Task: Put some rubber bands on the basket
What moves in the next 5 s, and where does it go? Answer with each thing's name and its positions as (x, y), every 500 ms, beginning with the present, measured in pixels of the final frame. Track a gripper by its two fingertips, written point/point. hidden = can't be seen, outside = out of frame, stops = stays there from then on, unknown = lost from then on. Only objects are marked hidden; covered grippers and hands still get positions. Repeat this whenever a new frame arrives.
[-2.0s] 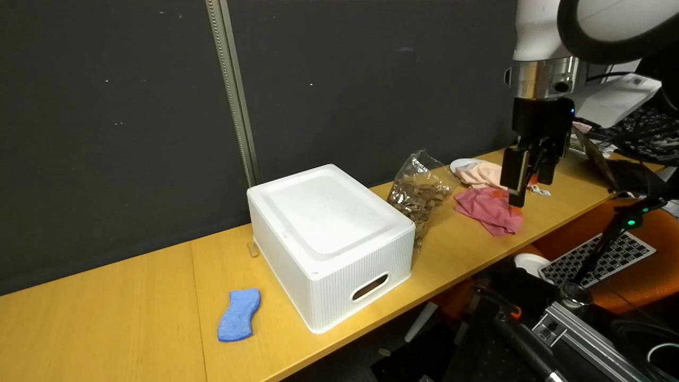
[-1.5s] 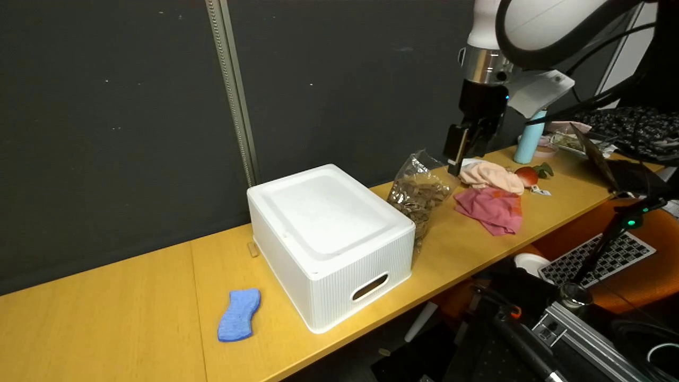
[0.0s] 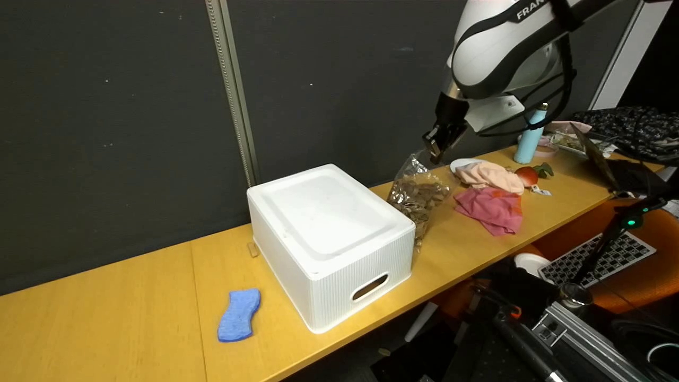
bunch of tan rubber bands: (419, 194) (419, 194) (419, 194) (419, 196) (418, 198) (417, 198) (416, 197) (415, 189) (412, 181) (406, 176) (399, 172)
gripper: (435, 162)/(434, 162) (439, 163)/(439, 163) (438, 180)/(438, 180) (434, 189)/(428, 192) (433, 194)/(416, 202) (423, 203)/(409, 210) (418, 203)/(415, 205) (418, 192)/(415, 193) (422, 169)/(420, 171) (427, 157)/(424, 159) (409, 155)/(407, 157)

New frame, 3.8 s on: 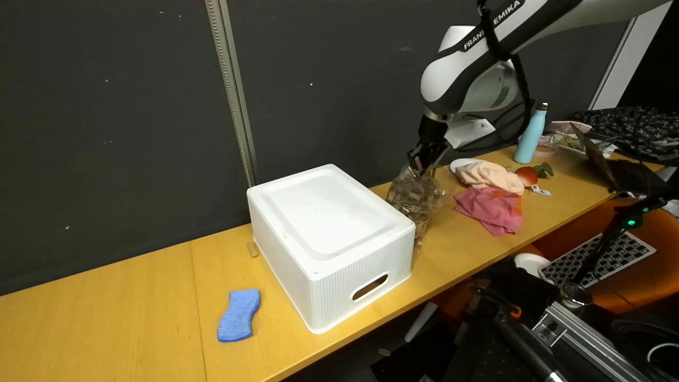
bunch of tan rubber bands: (415, 183) (408, 178) (402, 173) (393, 172) (372, 186) (352, 199) (350, 201) (347, 204) stops
gripper: (420, 179)/(417, 180) (426, 161)/(424, 162) (419, 151)/(416, 152) (389, 173)/(387, 175) (364, 191)/(362, 193) (348, 197)/(346, 199) (345, 189)/(338, 199) (363, 160)/(346, 177) (414, 132)/(398, 142) (441, 145)/(435, 147) (437, 166)/(436, 166)

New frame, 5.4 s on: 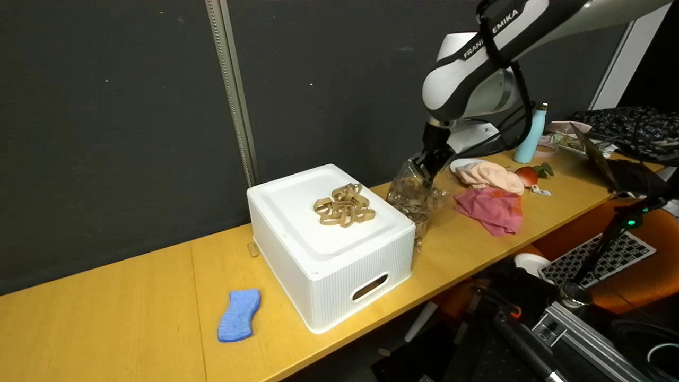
bunch of tan rubber bands: (416, 205) (416, 205) (416, 205) (416, 205) (416, 203) (418, 193) (421, 181) (423, 162) (412, 149) (378, 168) (353, 184)
gripper: (427, 186)/(426, 187) (426, 193)/(419, 196) (426, 201)/(408, 210) (421, 204)/(409, 211) (416, 208)/(414, 209) (416, 203)/(415, 204) (419, 180)/(417, 181) (426, 159)/(424, 159) (414, 140)/(412, 140) (374, 159)/(372, 160) (353, 184)/(351, 185)

